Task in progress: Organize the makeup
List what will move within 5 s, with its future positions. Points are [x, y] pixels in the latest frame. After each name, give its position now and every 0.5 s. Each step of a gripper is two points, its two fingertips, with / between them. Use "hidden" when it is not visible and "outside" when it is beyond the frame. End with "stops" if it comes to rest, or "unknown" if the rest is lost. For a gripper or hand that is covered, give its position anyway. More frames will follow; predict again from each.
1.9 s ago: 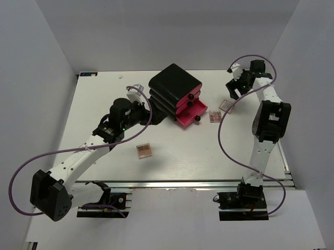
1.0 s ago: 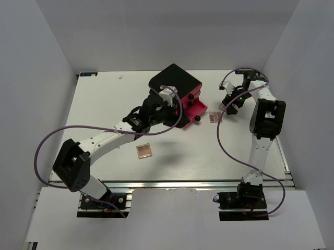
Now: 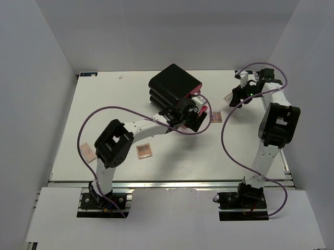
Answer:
square pink-rimmed compact with grey centre: [230, 97] [228, 89] [227, 87] [217, 97] [202, 105] hidden hidden hidden hidden [197, 119] [197, 119]
robot's left gripper: [188, 116]/[200, 125] [186, 118]/[195, 124] [188, 126]/[191, 128] [191, 131]/[194, 133] [184, 122]/[194, 127] [151, 133]/[163, 133] [144, 138]/[156, 136] [142, 143]/[157, 140] [141, 149]/[157, 146] [141, 150]/[157, 147] [138, 152]/[154, 149]
robot's right gripper: [229, 105]/[236, 98] [227, 96]/[234, 89] [227, 91]/[234, 85] [224, 96]/[229, 89] [201, 115]/[205, 106] [194, 115]/[201, 108] [197, 115]/[204, 107] [196, 116]/[203, 108] [197, 120]/[204, 111] [196, 117]/[205, 109] [207, 106]/[215, 100]

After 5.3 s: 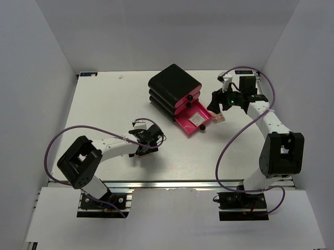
square brown eyeshadow palette: [144, 151] hidden hidden hidden hidden hidden [189, 123] stops
multicoloured eyeshadow palette: [218, 117] [218, 117] [218, 117] [218, 117] [218, 117] [218, 117] [218, 117] [218, 116] [218, 112] [208, 111] [197, 115]
robot's left gripper: [134, 152]/[150, 149] [139, 151]/[152, 148] [171, 132]/[182, 137] [186, 114]/[194, 124] [186, 110]/[195, 120] [182, 109]/[193, 118] [168, 104]/[183, 110] [156, 115]/[171, 118] [124, 124]/[140, 118] [102, 147]/[116, 135] [97, 149]/[110, 138]
robot's right gripper: [207, 108]/[216, 102] [210, 107]/[219, 101] [217, 106]/[226, 101] [220, 110]/[231, 105] [220, 113]/[232, 109] [218, 117]/[229, 112] [213, 121]/[225, 116] [213, 119]/[224, 115] [219, 119]/[230, 115] [202, 112]/[208, 103] [196, 119]/[202, 110]

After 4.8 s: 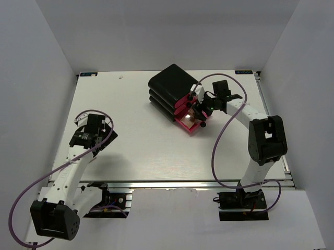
rectangular peach palette: [88, 153] [88, 153] [88, 153] [88, 153] [88, 153] [108, 143] [163, 122] [196, 113] [197, 115] [192, 119] [192, 119]
robot's left gripper: [99, 149]/[112, 137] [90, 151]/[103, 139] [83, 157]/[96, 145] [77, 156]/[90, 143] [82, 160]/[96, 151] [89, 152]/[96, 146] [156, 127]/[164, 128] [188, 117]/[195, 122] [184, 114]/[194, 123] [185, 101]/[185, 101] [145, 74]/[157, 72]
robot's right gripper: [195, 117]/[200, 107] [197, 118]/[203, 109] [198, 114]/[205, 104] [202, 111]/[207, 105] [204, 112]/[210, 105] [206, 111]/[212, 105] [218, 103]/[218, 103] [228, 100]/[228, 100] [228, 102]/[230, 101] [225, 112]/[225, 112] [211, 128]/[211, 128]

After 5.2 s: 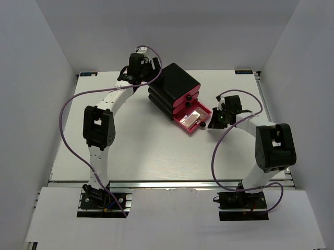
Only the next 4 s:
pink bottom drawer with black knob: [192, 117] [190, 115] [185, 111] [181, 108] stops
rectangular peach palette: [192, 119] [189, 118] [184, 115] hidden hidden hidden hidden hidden hidden
robot's left gripper: [151, 75]/[163, 74] [154, 75]/[165, 73] [154, 76]/[165, 75] [154, 76]/[165, 75] [150, 78]/[163, 75] [132, 62]/[147, 59] [120, 80]/[136, 78] [121, 99]/[135, 99] [122, 103]/[136, 103]
robot's right gripper: [209, 127]/[209, 127] [202, 125]/[202, 125] [195, 115]/[195, 115] [190, 107]/[190, 107] [191, 110]/[191, 110] [202, 115]/[209, 112] [210, 114]/[224, 106] [216, 110]/[232, 104] [217, 111]/[233, 106]

